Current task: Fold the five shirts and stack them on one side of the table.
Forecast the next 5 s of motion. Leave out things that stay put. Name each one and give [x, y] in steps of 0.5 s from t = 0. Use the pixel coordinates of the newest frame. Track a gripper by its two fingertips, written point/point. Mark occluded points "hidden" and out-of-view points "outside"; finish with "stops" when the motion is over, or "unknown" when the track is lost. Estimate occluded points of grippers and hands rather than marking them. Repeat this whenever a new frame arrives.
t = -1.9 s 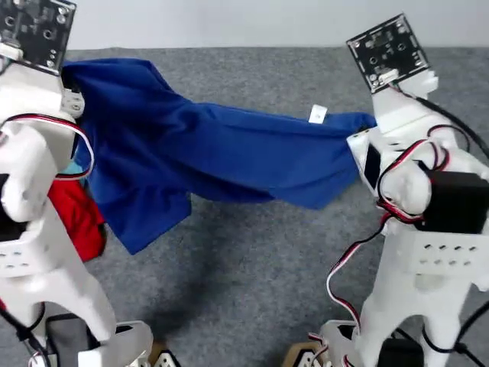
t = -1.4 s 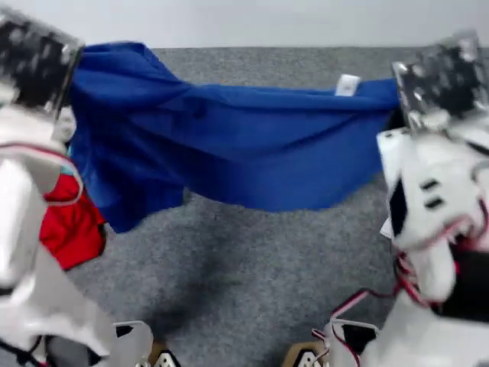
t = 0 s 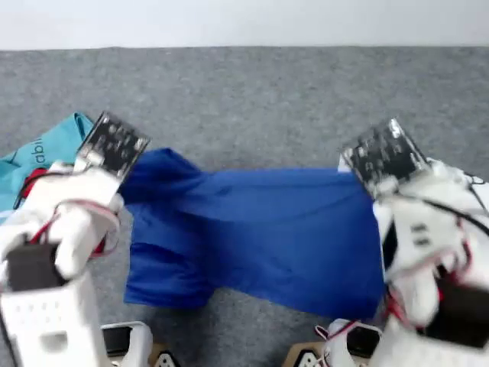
blue t-shirt: [249, 234] [244, 206] [241, 188] [238, 195] [238, 210] [240, 218] stops
left gripper: [121, 183]/[117, 180] [141, 122]/[137, 119] [151, 99]/[147, 96] [153, 122]/[149, 119] [148, 169]/[144, 167] [144, 207]/[141, 205] [137, 226]/[129, 224] [123, 216]/[109, 217] [95, 181]/[78, 185] [62, 179]/[45, 181] [31, 195]/[14, 199]
right gripper: [377, 194]/[383, 191] [365, 139]/[370, 136] [350, 109]/[355, 106] [351, 127]/[356, 124] [354, 187]/[358, 184] [355, 225]/[360, 223] [365, 229]/[377, 229] [344, 219]/[362, 218] [278, 206]/[297, 199] [226, 213]/[242, 204] [180, 232]/[193, 223]

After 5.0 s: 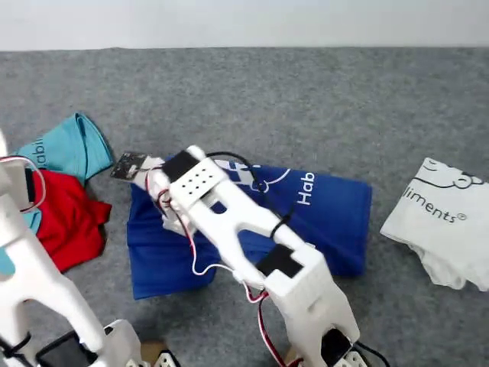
left gripper: [31, 195]/[14, 199] [31, 197]/[14, 200] [32, 198]/[15, 202] [33, 199]/[17, 203] [35, 199]/[18, 203] [70, 198]/[53, 199] [124, 212]/[108, 208] [146, 221]/[132, 216] [147, 221]/[134, 217] [147, 219]/[135, 216] [145, 217]/[133, 213]
right gripper: [180, 232]/[193, 223] [185, 228]/[195, 221] [190, 224]/[198, 218] [202, 221]/[208, 217] [212, 218]/[218, 214] [210, 199]/[219, 194] [267, 170]/[279, 165] [329, 162]/[342, 160] [370, 172]/[384, 171] [394, 178]/[409, 178] [394, 178]/[409, 178]

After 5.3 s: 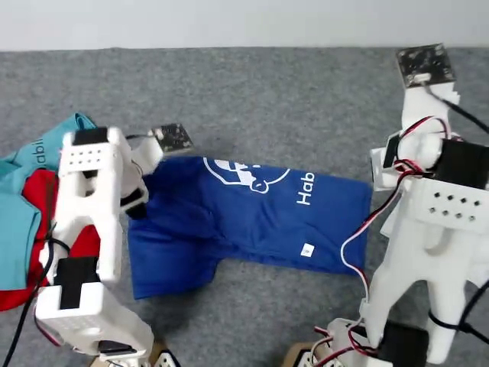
left gripper: [144, 216]/[131, 211] [122, 174]/[106, 172] [102, 159]/[87, 156] [102, 159]/[87, 156] [102, 159]/[87, 156] outside outside outside outside outside outside
right gripper: [393, 179]/[409, 179] [354, 202]/[370, 201] [345, 194]/[359, 192] [349, 178]/[357, 176] [330, 182]/[345, 181] [261, 226]/[274, 219] [193, 270]/[203, 258] [151, 297]/[159, 284] [149, 298]/[155, 290] [152, 293]/[156, 288] [162, 268]/[166, 263]

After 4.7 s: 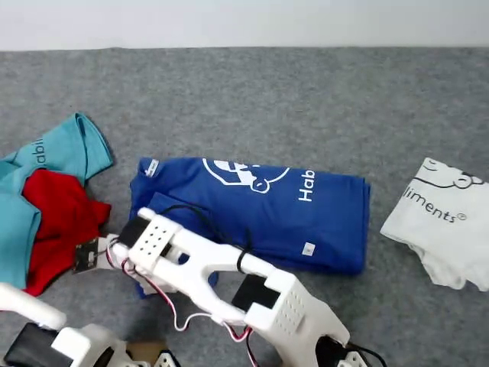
blue t-shirt: [244, 219] [247, 217] [250, 214] stops
right gripper: [155, 289]/[159, 284] [167, 254]/[171, 249] [179, 219]/[184, 214] [183, 203]/[191, 197] [179, 205]/[190, 197] [177, 214]/[184, 209] [193, 202]/[198, 197] [185, 204]/[190, 199] [171, 190]/[177, 184] [158, 176]/[164, 169] [151, 175]/[156, 168]

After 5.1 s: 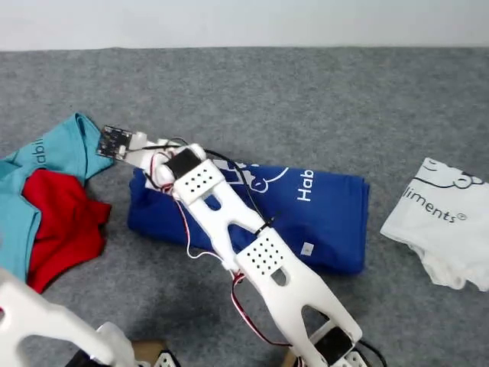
blue t-shirt: [251, 213] [251, 212] [251, 212] [251, 212] [251, 212] [251, 212] [251, 212] [252, 212] [279, 215] [298, 218] [282, 216]
left gripper: outside outside outside outside outside [9, 239]/[0, 245] [9, 239]/[0, 245] [9, 239]/[0, 245] [9, 239]/[0, 245] [17, 233]/[5, 239] [27, 231]/[12, 237]
right gripper: [151, 179]/[157, 172] [172, 162]/[181, 155] [203, 150]/[215, 143] [278, 167]/[295, 164] [329, 209]/[351, 207] [338, 222]/[362, 222] [339, 225]/[356, 225] [341, 228]/[348, 228] [379, 226]/[385, 227] [385, 223]/[391, 223] [322, 212]/[328, 211]

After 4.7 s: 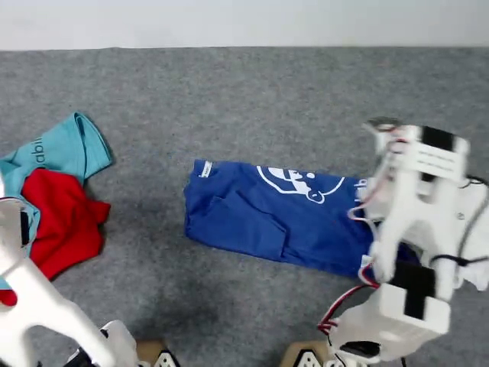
blue t-shirt: [300, 219] [270, 214] [250, 209] [244, 206] [243, 207] [242, 209] stops
left gripper: [23, 229]/[8, 236] [30, 232]/[15, 237] [34, 233]/[19, 239] stops
right gripper: [373, 220]/[379, 220] [288, 207]/[293, 205] [223, 193]/[228, 190] [196, 183]/[202, 180] [199, 187]/[209, 181] [226, 196]/[243, 188] [254, 237]/[270, 229] [254, 249]/[270, 241] [254, 249]/[264, 244] [247, 235]/[253, 232] [230, 201]/[236, 197]

